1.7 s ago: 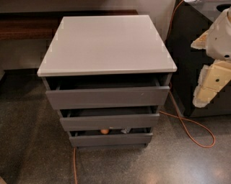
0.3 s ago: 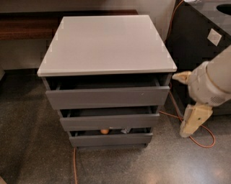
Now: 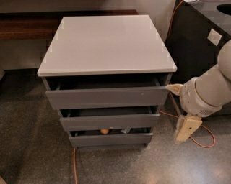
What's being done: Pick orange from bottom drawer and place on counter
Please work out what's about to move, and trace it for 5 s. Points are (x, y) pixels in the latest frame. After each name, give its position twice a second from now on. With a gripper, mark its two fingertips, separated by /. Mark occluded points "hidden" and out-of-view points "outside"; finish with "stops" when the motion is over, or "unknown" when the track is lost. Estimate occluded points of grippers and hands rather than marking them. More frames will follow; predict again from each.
robot gripper: (166, 87)/(178, 142) (158, 100)/(171, 150) (152, 114)/(165, 160) (148, 127)/(160, 171) (144, 139)/(157, 182) (143, 138)/(155, 181) (140, 137)/(152, 178) (137, 136)/(147, 174) (134, 135)/(143, 170) (132, 137)/(139, 169) (130, 136)/(136, 166)

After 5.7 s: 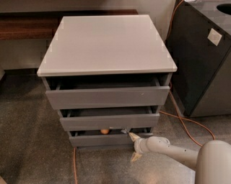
orange: (105, 130) (105, 130) (105, 130) (105, 132) (105, 132) (105, 132) (105, 132) (105, 134) (105, 136) (105, 137) (105, 140)
gray drawer: (111, 133) (111, 133) (111, 133) (111, 134) (111, 135) (111, 135) (111, 135) (111, 136) (111, 137) (111, 138) (111, 140)
plastic bottle: (129, 125) (129, 125) (129, 125) (129, 126) (129, 127) (129, 127) (129, 127) (129, 129) (129, 131) (129, 132) (130, 135)
robot gripper: (129, 133)/(132, 161) (128, 131)/(129, 156) (127, 130)/(127, 151) (126, 133)/(126, 144) (126, 134)/(126, 141) (126, 134)/(126, 141) (126, 134)/(126, 141) (126, 137)/(126, 144) (126, 139)/(126, 146) (126, 140)/(126, 147) (126, 142)/(126, 150)

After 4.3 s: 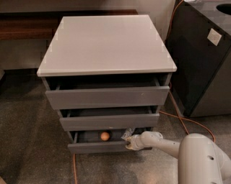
orange: (105, 136) (105, 139) (106, 143) (105, 143) (105, 144) (105, 146) stops
gray drawer: (111, 138) (111, 140) (112, 142) (111, 143) stops
plastic bottle: (129, 131) (129, 134) (131, 138) (130, 139) (130, 140) stops
robot gripper: (126, 139)/(126, 146) (126, 142)/(126, 149) (127, 146)/(127, 153) (126, 148)/(127, 154) (128, 157)/(129, 161) (132, 167)/(132, 169) (135, 174)/(135, 176) (131, 177)/(131, 178) (127, 176)/(127, 178) (124, 169)/(124, 171) (122, 159)/(122, 161)

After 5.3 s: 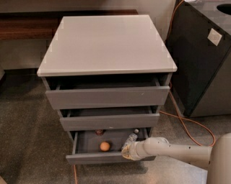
orange: (105, 147) (105, 147) (105, 147) (105, 147) (105, 148) (105, 151) (105, 154) (105, 158) stops
gray drawer: (111, 144) (111, 144) (111, 144) (111, 144) (111, 145) (111, 147) (112, 150) (112, 153) stops
red soda can: (99, 129) (99, 129) (99, 129) (99, 129) (99, 130) (99, 132) (99, 135) (99, 139) stops
plastic bottle: (130, 141) (130, 141) (130, 141) (130, 141) (130, 143) (131, 145) (131, 148) (132, 153) stops
white bowl: hidden hidden hidden hidden hidden (130, 125) (130, 127) (131, 130) stops
robot gripper: (122, 152)/(122, 154) (119, 146)/(119, 148) (117, 143)/(117, 145) (116, 145)/(116, 147) (115, 148)/(115, 150) (115, 152)/(115, 154) (115, 156)/(115, 158) (115, 161)/(115, 164) (114, 164)/(115, 166) (113, 162)/(114, 164) (110, 156)/(112, 164)

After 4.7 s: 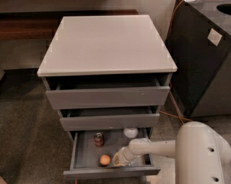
robot gripper: (112, 161)/(113, 163) (109, 153)/(112, 165) (107, 147)/(112, 165) (106, 142)/(112, 165) (105, 137)/(113, 165) (105, 136)/(112, 164) (104, 138)/(109, 165) (102, 141)/(107, 166) (101, 142)/(105, 167) (101, 149)/(103, 164) (101, 151)/(103, 163)

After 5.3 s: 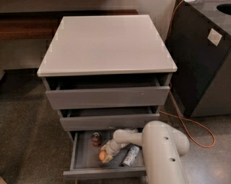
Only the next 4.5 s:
orange: (104, 156) (104, 152) (103, 149) (103, 147) (104, 146) (106, 143) (107, 141) (110, 136) (113, 129) (115, 121)
robot gripper: (101, 150)/(103, 162) (101, 146)/(103, 159) (100, 143)/(103, 156) (100, 141)/(103, 155) (101, 139)/(104, 153) (102, 136)/(105, 151) (103, 134)/(106, 149) (106, 128)/(107, 144) (109, 121)/(110, 137) (111, 113)/(113, 130)

